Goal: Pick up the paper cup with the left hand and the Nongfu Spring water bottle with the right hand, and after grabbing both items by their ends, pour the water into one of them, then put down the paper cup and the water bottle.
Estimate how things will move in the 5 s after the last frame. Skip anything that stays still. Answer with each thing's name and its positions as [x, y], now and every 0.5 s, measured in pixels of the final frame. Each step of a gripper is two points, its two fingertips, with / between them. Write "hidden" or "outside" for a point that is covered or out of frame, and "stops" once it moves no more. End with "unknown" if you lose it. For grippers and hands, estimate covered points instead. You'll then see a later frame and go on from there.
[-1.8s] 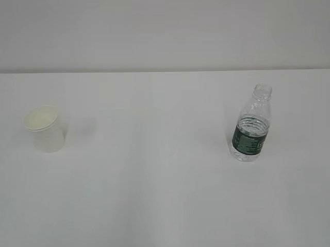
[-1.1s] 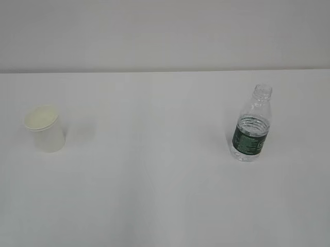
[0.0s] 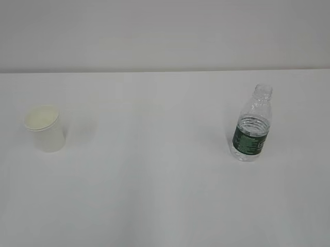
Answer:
robot's right gripper: outside outside outside outside outside outside outside outside [314, 119]/outside [295, 122]/[329, 115] [295, 149]/[328, 146]

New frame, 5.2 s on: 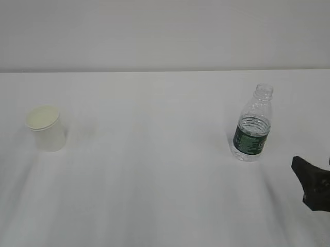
robot's left gripper: outside outside/[20, 168] [6, 184]/[32, 187] [11, 183]/[36, 186] [20, 164]/[46, 168] [20, 164]/[46, 168] [17, 163]/[44, 165] [16, 163]/[43, 165] [15, 162]/[42, 165] stops
robot's right gripper: [295, 163]/[327, 159] [292, 170]/[323, 165] [285, 167]/[316, 162] [273, 165]/[302, 157] [264, 164]/[293, 156] [255, 161]/[282, 149] [253, 151]/[280, 141] [247, 152]/[272, 145] [241, 149]/[265, 143] [236, 135]/[260, 129] [232, 143]/[256, 137]

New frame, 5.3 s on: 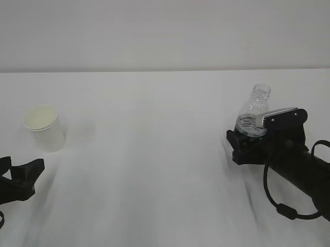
white paper cup: [45, 129] [45, 129] [45, 129] [45, 129] [45, 129] [45, 129] [45, 129] [45, 129] [45, 129] [45, 126] [45, 122]
clear water bottle with green label: [250, 125] [250, 125] [249, 125] [250, 116] [252, 104] [251, 100] [250, 100] [250, 98] [250, 95] [251, 94] [252, 91]
robot's left gripper: [12, 162]/[39, 164] [11, 162]/[38, 164] [11, 162]/[38, 164] [11, 154]/[38, 155] [12, 145]/[39, 145] [12, 149]/[38, 150] [13, 133]/[38, 135] [21, 141]/[44, 143] [28, 134]/[51, 136] [31, 129]/[53, 131] [33, 126]/[56, 127]
robot's right gripper: [230, 136]/[253, 129] [229, 136]/[252, 129] [230, 136]/[250, 131] [231, 126]/[251, 119] [231, 116]/[251, 108] [230, 114]/[251, 105] [228, 116]/[248, 107] [227, 116]/[247, 106] [228, 111]/[248, 101] stops

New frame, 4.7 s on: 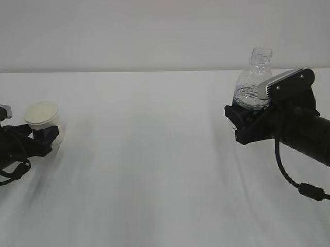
white paper cup: [45, 125] [44, 121] [47, 120] [50, 119] [59, 118] [75, 117] [93, 116] [131, 127] [156, 141] [167, 150] [173, 140]
clear water bottle with green label: [251, 94] [252, 89] [253, 88] [254, 86] [254, 84] [255, 81] [256, 78] [261, 76] [259, 83] [251, 90] [248, 91]
robot's left gripper: [32, 128]/[54, 130] [35, 126]/[58, 127] [39, 125]/[62, 126] [41, 121]/[61, 122] [59, 123]/[76, 126] [81, 120]/[94, 128] [91, 110]/[103, 120] [138, 122]/[147, 138] [162, 140]/[171, 160] [169, 150]/[178, 172] [174, 139]/[183, 160]
robot's right gripper: [229, 110]/[249, 100] [230, 105]/[251, 94] [231, 100]/[252, 89] [231, 102]/[252, 91] [231, 102]/[252, 91] [231, 97]/[252, 84] [232, 98]/[253, 82] [238, 94]/[259, 76] [237, 105]/[256, 84] [232, 117]/[248, 94] [232, 117]/[246, 93]

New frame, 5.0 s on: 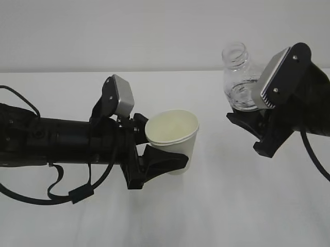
white paper cup: [173, 140] [180, 133] [196, 145] [198, 149] [199, 154] [199, 159] [200, 163] [201, 167] [204, 169] [206, 171] [208, 172]
clear water bottle with green label: [248, 91] [247, 81] [249, 86] [250, 88] [251, 92] [251, 96] [250, 98] [248, 100] [247, 101] stops
robot's left gripper: [174, 139]/[183, 160] [180, 129]/[191, 150] [196, 141]/[206, 165] [197, 147]/[207, 171] [198, 151]/[207, 176] [199, 155]/[207, 183] [200, 156]/[208, 184] [202, 162]/[208, 190] [209, 171]/[216, 201] [206, 168]/[213, 197] [208, 167]/[215, 197]
robot's right gripper: [232, 117]/[246, 93] [235, 105]/[249, 79] [236, 111]/[246, 84] [237, 114]/[245, 85] [239, 114]/[243, 84] [241, 114]/[241, 84] [239, 113]/[238, 83] [240, 113]/[237, 83] [238, 113]/[234, 83] [239, 112]/[233, 83] [239, 109]/[233, 81]

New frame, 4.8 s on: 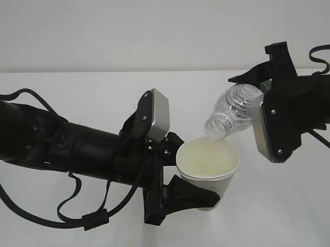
white paper cup: [207, 172] [208, 172] [209, 172] [210, 172] [210, 172] [210, 172] [210, 172] [210, 174] [210, 177] [210, 181] [210, 181]
clear water bottle with green label: [246, 103] [244, 100] [243, 97] [241, 95] stops
robot's left gripper: [207, 168]/[214, 197] [210, 167]/[216, 197] [210, 167]/[216, 197] [212, 167]/[218, 197] [212, 167]/[218, 197] [212, 167]/[218, 197] [212, 167]/[218, 197] [212, 168]/[218, 198] [211, 172]/[217, 202] [211, 175]/[216, 206] [211, 176]/[216, 206]
robot's right gripper: [239, 112]/[233, 83] [238, 107]/[233, 79] [236, 102]/[230, 75] [235, 100]/[229, 72] [235, 99]/[228, 72] [235, 99]/[228, 72] [235, 99]/[228, 72] [232, 98]/[226, 72] stops

